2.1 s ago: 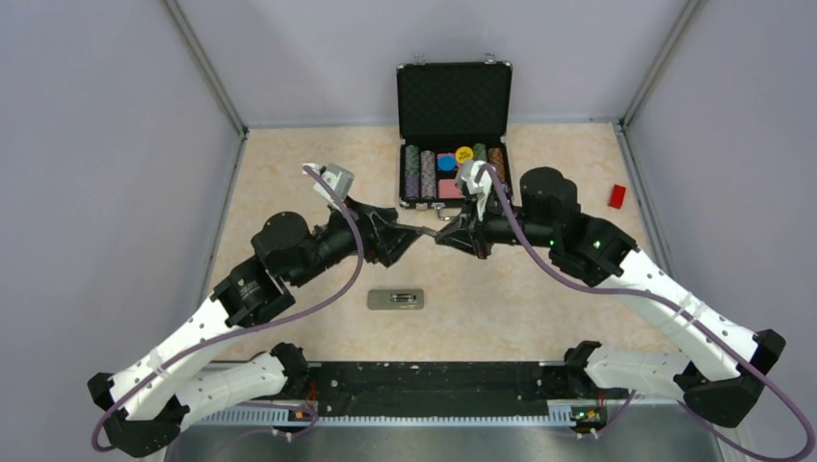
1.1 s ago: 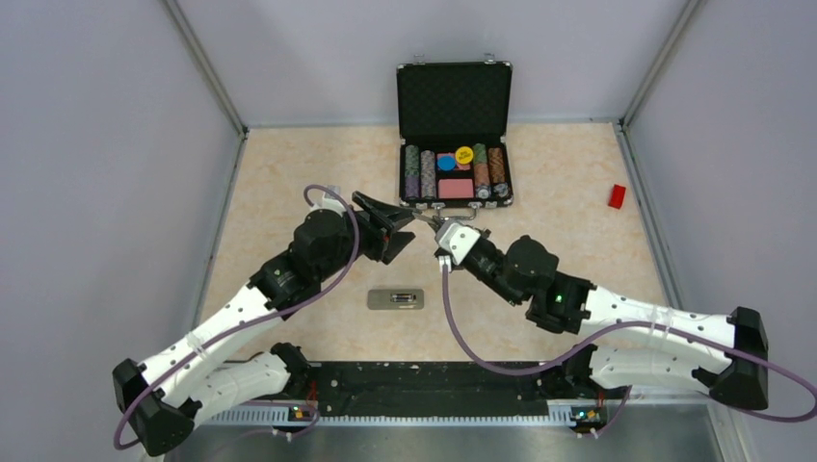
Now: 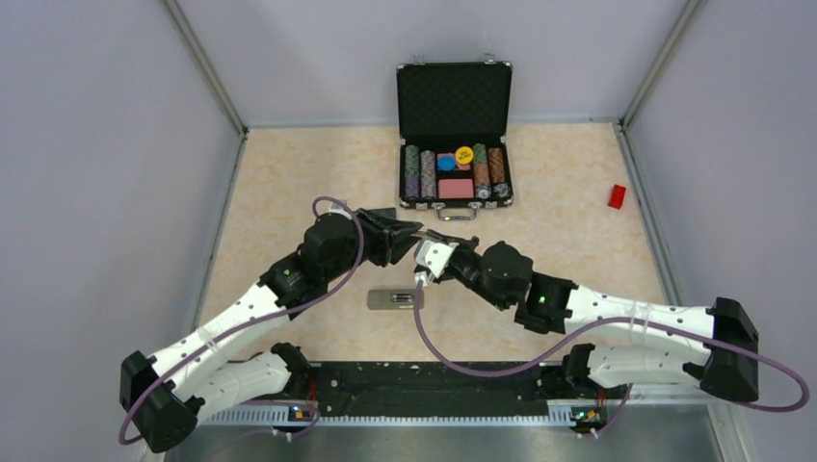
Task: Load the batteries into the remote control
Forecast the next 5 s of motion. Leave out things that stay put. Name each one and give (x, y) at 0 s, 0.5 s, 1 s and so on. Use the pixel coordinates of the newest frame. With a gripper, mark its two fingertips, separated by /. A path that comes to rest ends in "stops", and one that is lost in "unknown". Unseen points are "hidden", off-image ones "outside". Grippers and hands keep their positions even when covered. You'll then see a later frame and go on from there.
grey battery cover: (424, 234) (424, 233) (411, 229) (403, 238) (404, 243) (405, 249) (406, 256) (408, 272) (409, 288) (411, 295) (413, 294)
robot's left gripper: (419, 234)/(420, 224) (419, 229)/(419, 229) (401, 221)/(401, 221) (396, 235)/(396, 235) (397, 239)/(397, 239) (399, 242)/(399, 242) (393, 249)/(399, 246) (359, 286)/(377, 272) (357, 315)/(373, 300) (361, 310)/(375, 296) (365, 308)/(379, 294)
robot's right gripper: (426, 232)/(427, 231) (428, 231)/(429, 230) (428, 251)/(446, 220) (427, 244)/(443, 232) (417, 250)/(425, 250) (410, 244)/(413, 244) (413, 252)/(413, 252) (421, 291)/(421, 291) (405, 306)/(406, 306) (404, 294)/(405, 294) (406, 292)/(407, 292)

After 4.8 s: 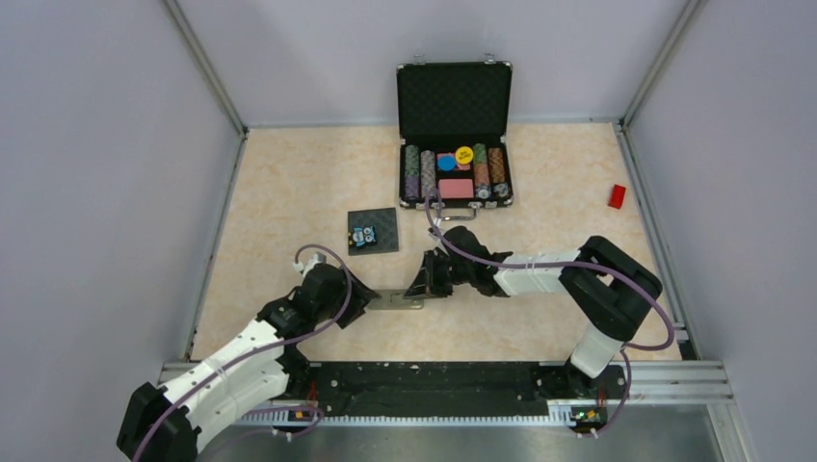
robot's left gripper: (363, 309)/(378, 295) (366, 309)/(380, 295) (367, 309)/(382, 294) (375, 302)/(384, 292) (381, 292)/(388, 283) stops

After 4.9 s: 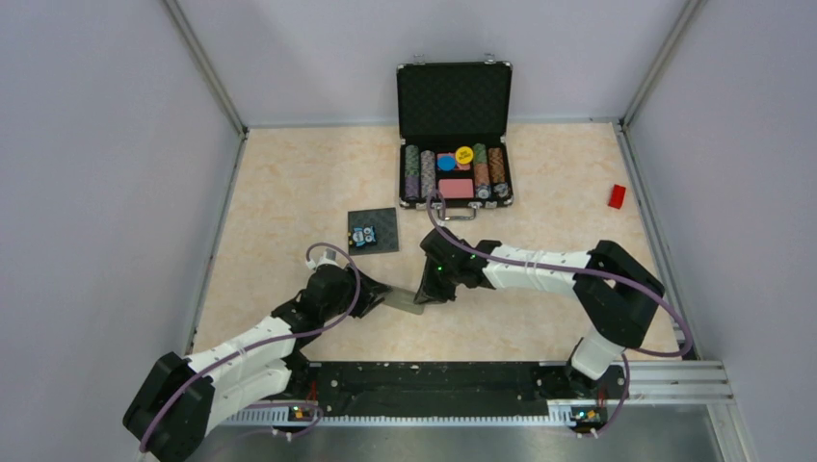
grey and white remote control: (398, 299) (398, 299) (398, 299) (398, 299) (398, 299) (398, 299) (396, 282) (388, 235) (381, 237) (376, 243) (370, 249)
grey battery cover: (406, 301) (406, 301) (406, 301) (406, 301) hidden hidden hidden (392, 243) (387, 244) hidden hidden
robot's left gripper: (382, 296)/(389, 287) (382, 297)/(389, 288) (379, 297)/(387, 288) (328, 276)/(346, 258) (287, 288)/(310, 262) (281, 290)/(302, 263) (294, 282)/(314, 258) (352, 238)/(366, 235) (375, 215)/(386, 222) (385, 212)/(390, 216) (368, 223)/(380, 218)
robot's right gripper: (416, 301)/(418, 301) (415, 301)/(416, 302) (410, 295)/(414, 296) (397, 288)/(414, 278) (398, 311)/(409, 293) (402, 310)/(411, 294) (398, 295)/(409, 284) (383, 250)/(390, 248) (386, 250)/(387, 249) (388, 252)/(388, 251) (397, 245)/(408, 248)

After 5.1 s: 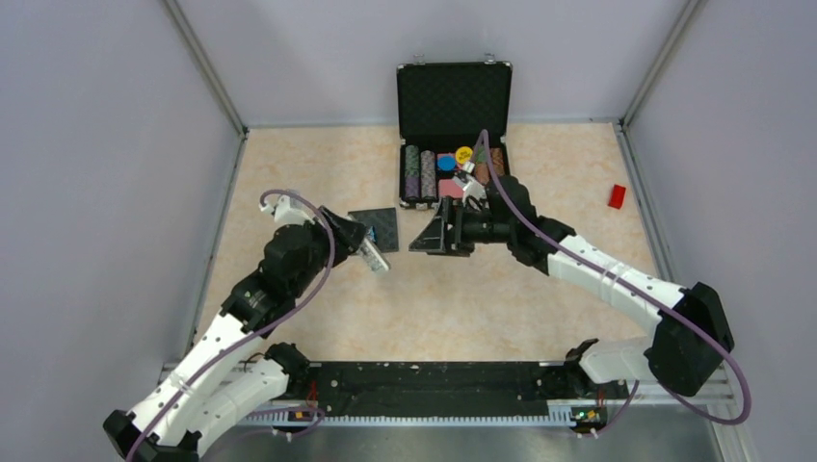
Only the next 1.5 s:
grey and white remote control: (369, 250) (357, 276) (346, 301) (346, 301)
robot's left gripper: (350, 235)/(365, 225) (328, 283)/(345, 271) (320, 297)/(346, 280) (307, 280)/(337, 256)
robot's right gripper: (410, 247)/(426, 251) (446, 267)/(466, 270) (461, 268)/(483, 272) (511, 256)/(546, 265)

